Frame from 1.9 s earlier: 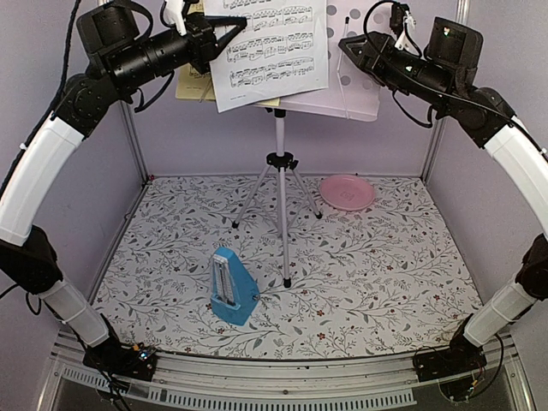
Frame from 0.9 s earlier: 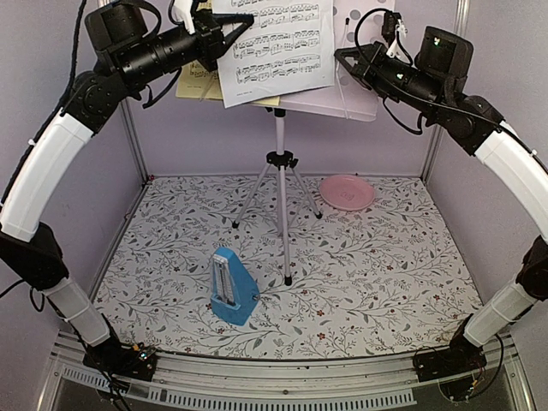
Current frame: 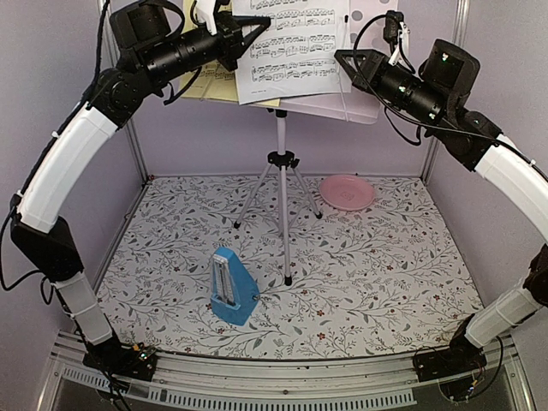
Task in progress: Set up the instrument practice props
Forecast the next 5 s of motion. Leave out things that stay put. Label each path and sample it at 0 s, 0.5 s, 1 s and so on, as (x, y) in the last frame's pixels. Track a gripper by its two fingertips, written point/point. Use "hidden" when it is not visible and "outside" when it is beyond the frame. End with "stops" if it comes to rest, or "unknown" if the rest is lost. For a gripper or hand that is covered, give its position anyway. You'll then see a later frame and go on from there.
white sheet music: (292, 39) (313, 41) (325, 43) (330, 44) stops
robot's left gripper: (266, 22)/(266, 22) (289, 28)/(289, 28) (302, 31)/(302, 31) (298, 31)/(304, 35) (280, 20)/(286, 24) (288, 22)/(288, 22) (294, 26)/(294, 26) (292, 25)/(294, 26) (282, 16)/(285, 17) stops
robot's right gripper: (338, 55)/(338, 55) (335, 55)/(336, 55) (334, 55)/(335, 55) (330, 58)/(338, 60) (361, 44)/(372, 48) (393, 66)/(408, 74) (390, 80)/(404, 87) (380, 89)/(389, 93) (375, 97)/(382, 100) (373, 96)/(383, 100) (373, 92)/(384, 96)

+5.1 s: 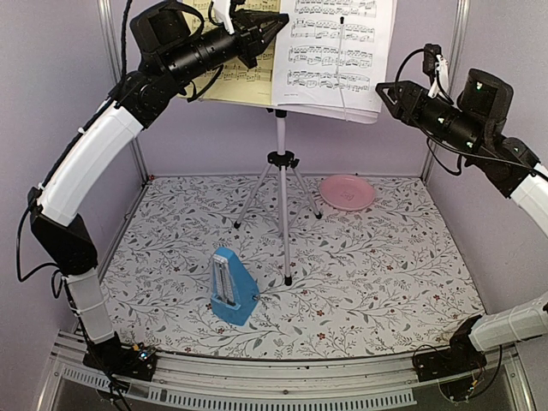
robot's left gripper: (284, 18)/(285, 19) (285, 18)/(286, 19) (288, 20)/(289, 20) (291, 22)/(292, 22) (291, 21)/(292, 22) (292, 21)/(292, 22) (300, 29)/(300, 29) stops
robot's right gripper: (378, 87)/(389, 91) (377, 85)/(391, 90) (376, 87)/(384, 90) (381, 89)/(381, 89) (378, 102)/(378, 102) (377, 95)/(387, 98) (376, 94)/(388, 98) (379, 89)/(387, 92) (372, 86)/(378, 88) (382, 80)/(388, 83) (381, 84)/(390, 88)

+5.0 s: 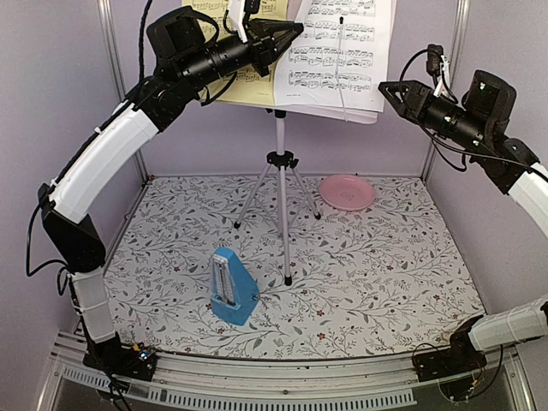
robot's left gripper: (300, 28)/(300, 28) (301, 28)/(301, 28) (302, 30)/(302, 30) (304, 39)/(307, 41) (294, 32)/(302, 37) (294, 34)/(295, 35) (290, 29)/(297, 34) (256, 40)/(278, 53) (220, 106)/(244, 113) (193, 215)/(218, 219) (171, 224)/(196, 221)
robot's right gripper: (381, 85)/(389, 90) (376, 94)/(378, 95) (373, 95)/(374, 95) (373, 96)/(373, 96) (375, 97)/(375, 97) (375, 103)/(375, 103) (373, 103)/(379, 106) (391, 92)/(405, 101) (377, 159)/(392, 164) (318, 217)/(335, 216) (221, 245)/(248, 232)

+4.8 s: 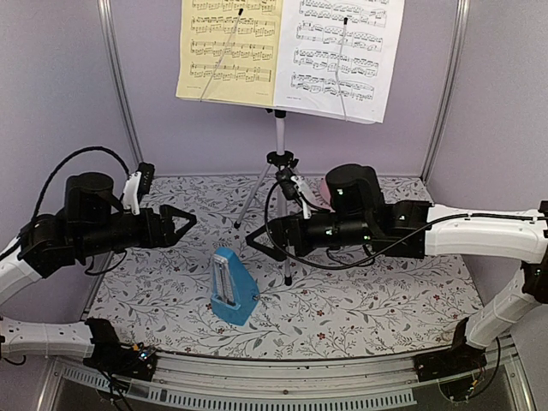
blue metronome: (232, 289) (232, 289) (232, 289) (232, 289) (262, 311) (279, 310) (278, 308) (277, 307) (287, 306) (305, 303) (310, 302)
robot's left gripper: (172, 222)/(196, 220) (163, 222)/(188, 217) (162, 225)/(187, 221) (171, 225)/(195, 224) (202, 250)/(216, 253) (222, 285)/(231, 288) (231, 283)/(238, 289) (232, 293)/(239, 299) (250, 321)/(254, 326) (294, 317)/(297, 322) (266, 291)/(276, 305)
robot's right gripper: (247, 240)/(273, 231) (212, 267)/(236, 250) (211, 281)/(231, 262) (218, 280)/(230, 263) (253, 302)/(257, 281) (274, 304)/(278, 281) (269, 299)/(270, 266) (278, 294)/(284, 256) (287, 272)/(305, 248) (305, 262)/(332, 257) (280, 284)/(317, 269)

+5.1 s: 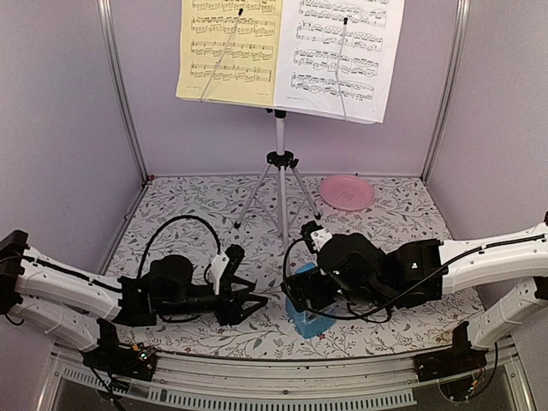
blue metronome: (310, 302) (310, 302) (307, 298) (303, 286) (299, 288) (296, 295) (296, 293) (294, 295) (294, 295) (294, 295) (280, 305)
robot's left gripper: (256, 287)/(267, 301) (237, 281)/(251, 296) (240, 286)/(253, 301) (253, 290)/(263, 309) (257, 297)/(268, 328) (266, 300)/(278, 334) (266, 297)/(278, 328) (265, 298)/(277, 324) (267, 300)/(276, 321) (264, 293)/(277, 322) (238, 293)/(253, 320)
robot's right gripper: (282, 287)/(318, 272) (286, 288)/(323, 279) (294, 281)/(320, 276) (299, 260)/(322, 257) (295, 264)/(316, 257) (289, 274)/(309, 266) (290, 270)/(308, 264) (289, 272)/(306, 266) (289, 273)/(306, 266) (289, 273)/(306, 266) (271, 278)/(288, 269)

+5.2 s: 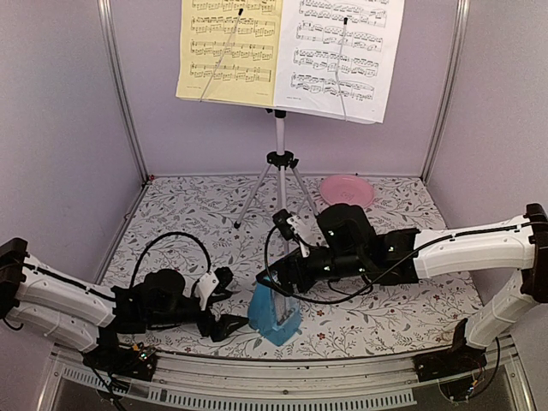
blue metronome: (275, 309) (278, 309) (281, 308) (287, 299) (269, 301) (250, 303) (258, 299) (256, 297) (247, 297) (241, 297) (241, 297)
robot's left gripper: (232, 295)/(248, 320) (231, 311)/(238, 321) (253, 318)/(255, 321) (266, 283)/(270, 286) (215, 264)/(235, 279) (212, 286)/(231, 305) (232, 271)/(259, 290) (230, 269)/(259, 285) (222, 283)/(252, 300) (216, 274)/(253, 286) (216, 266)/(251, 272)
robot's right gripper: (258, 277)/(277, 265) (290, 249)/(307, 242) (313, 282)/(328, 280) (316, 306)/(328, 304) (276, 321)/(285, 316) (271, 320)/(280, 312) (279, 313)/(293, 302) (277, 309)/(288, 300) (257, 310)/(266, 300) (256, 315)/(262, 304) (275, 306)/(285, 293)

